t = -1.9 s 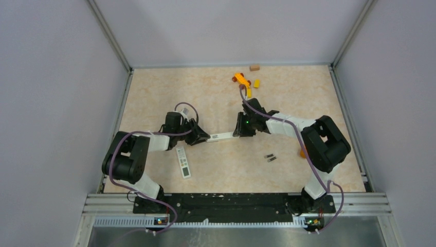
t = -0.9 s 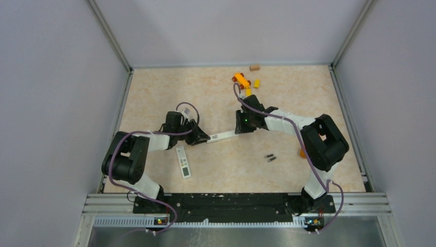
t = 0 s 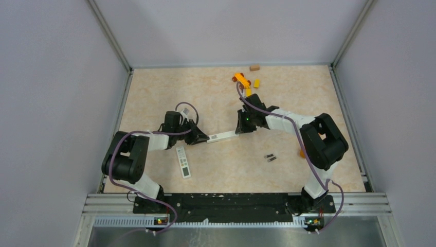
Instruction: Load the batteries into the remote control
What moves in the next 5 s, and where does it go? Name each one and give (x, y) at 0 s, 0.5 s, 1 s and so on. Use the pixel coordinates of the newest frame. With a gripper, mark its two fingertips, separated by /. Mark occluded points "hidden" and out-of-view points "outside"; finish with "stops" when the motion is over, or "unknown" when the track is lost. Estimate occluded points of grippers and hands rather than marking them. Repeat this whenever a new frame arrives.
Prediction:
slim white remote control: (222, 136) (221, 136) (220, 136) (220, 136) (221, 134) (224, 130) (237, 113) (240, 110) stops
white remote control with display: (183, 162) (183, 162) (183, 162) (183, 162) (183, 162) (183, 162) (183, 162) (184, 162) (189, 159) (204, 146) (214, 136)
robot's left gripper: (208, 139)/(209, 138) (201, 134)/(208, 128) (172, 127)/(187, 118) (164, 143)/(179, 132) (167, 149)/(182, 139) (170, 153)/(184, 143) (174, 156)/(188, 146) (178, 154)/(188, 149) (185, 152)/(191, 148) (204, 129)/(209, 128) (217, 119)/(219, 118)
robot's right gripper: (235, 133)/(237, 133) (230, 130)/(239, 129) (220, 134)/(231, 119) (215, 141)/(219, 126) (216, 138)/(218, 129) (220, 133)/(222, 128) (235, 113)/(239, 110) (234, 113)/(243, 109) (231, 110)/(246, 105) (224, 129)/(233, 127) (217, 130)/(217, 129)

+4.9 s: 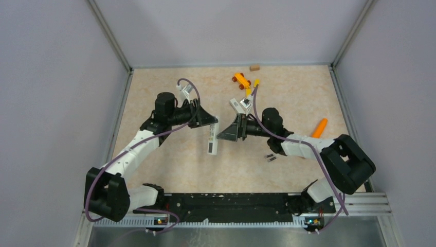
white remote control with display: (213, 138) (216, 129) (217, 122) (222, 118) (224, 119) (223, 123) (223, 126) (224, 131) (225, 136) (224, 134) (225, 128)
white battery cover: hidden hidden hidden hidden hidden hidden (232, 121) (234, 128) (236, 134) (236, 134) (236, 130)
robot's left gripper: (214, 121)/(217, 120) (218, 115)/(220, 113) (218, 110)/(220, 108) (203, 112)/(214, 113) (210, 124)/(220, 126) (213, 126)/(220, 127) (214, 131)/(217, 131) (216, 131)/(218, 132) (219, 134)/(220, 135) (219, 128)/(220, 130) (220, 128)/(221, 128)
robot's right gripper: (217, 136)/(222, 134) (215, 129)/(213, 130) (214, 125)/(213, 126) (217, 113)/(218, 117) (219, 116)/(221, 122) (218, 120)/(220, 126) (219, 120)/(229, 131) (235, 128)/(246, 124) (234, 136)/(237, 129) (233, 131)/(233, 129) (232, 125)/(232, 124)

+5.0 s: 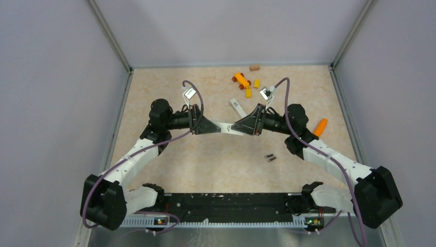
white remote control with display: (225, 128) (224, 126) (219, 123) (215, 121) (208, 126) (209, 132) (215, 137) (219, 141) (217, 129) (217, 118) (215, 117)
white battery cover: (236, 130) (236, 129) (236, 126) (236, 125) (238, 138) (238, 145) stops
robot's left gripper: (220, 128)/(221, 129) (219, 125)/(219, 125) (214, 123)/(215, 123) (210, 122)/(211, 121) (202, 129)/(204, 129) (204, 131)/(206, 130) (214, 139)/(216, 140) (218, 145)/(218, 147) (215, 120)/(219, 127) (217, 110)/(218, 112) (217, 110)/(218, 110)
robot's right gripper: (232, 125)/(233, 124) (231, 123)/(233, 123) (234, 122)/(236, 122) (235, 125)/(235, 125) (238, 140)/(238, 140) (238, 142)/(247, 145) (231, 136)/(237, 131) (226, 153)/(226, 150) (222, 133)/(222, 131) (220, 125)/(220, 124) (220, 127)/(220, 123)

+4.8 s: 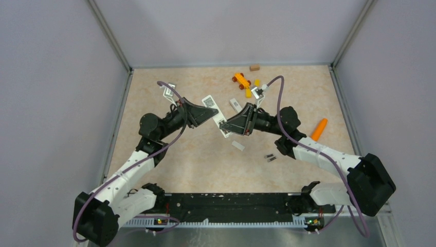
white remote control with display: (217, 116) (211, 119) (207, 121) (202, 118) (198, 115) (196, 115) (196, 115) (195, 115) (195, 115) (197, 116) (200, 116)
small dark battery: (268, 156) (268, 156) (268, 156) (268, 156) (268, 156) hidden hidden hidden hidden hidden (258, 141)
robot's left gripper: (217, 109)/(217, 109) (213, 113)/(215, 114) (206, 116)/(209, 117) (207, 117)/(209, 118) (197, 110)/(200, 111) (195, 109)/(197, 110) stops
robot's right gripper: (220, 125)/(220, 124) (230, 122)/(235, 119) (264, 137)/(271, 140) (270, 149)/(273, 150) (264, 143)/(269, 137) (267, 156)/(269, 149) (266, 155)/(268, 148) (266, 156)/(268, 149) (266, 156)/(267, 150) (267, 148)/(268, 147) (260, 134)/(260, 134)

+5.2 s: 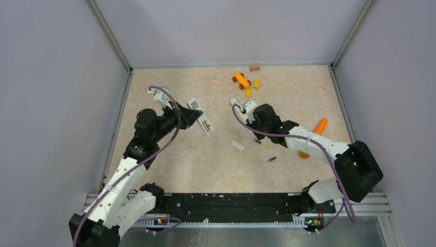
white remote control with display: (201, 117) (202, 116) (202, 115) (202, 115) (205, 117) (218, 123) (226, 118) (228, 115) (227, 115) (227, 113) (225, 110)
small dark battery: (258, 141) (255, 145) (253, 147) hidden hidden (241, 123) (226, 123) (229, 123) (230, 125) (231, 123) (230, 120)
robot's left gripper: (199, 111)/(201, 111) (201, 111)/(203, 110) (200, 110)/(202, 109) (199, 110)/(201, 110) (202, 111)/(204, 110) (217, 118)/(218, 116) (227, 113)/(228, 112) (228, 109)/(229, 108) stops
robot's right gripper: (254, 130)/(255, 130) (253, 142)/(256, 138) (250, 145)/(254, 141) (251, 146)/(251, 145) (250, 131)/(250, 130) (241, 119)/(241, 119) (225, 118)/(226, 118) (228, 115)/(228, 115) (230, 117)/(230, 116) (228, 119)/(230, 119) (226, 115)/(238, 111)

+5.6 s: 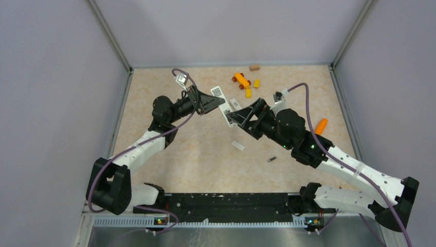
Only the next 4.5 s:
robot's right gripper: (229, 114)/(238, 123) (225, 109)/(231, 120) (226, 107)/(231, 117) (226, 108)/(231, 115) stops

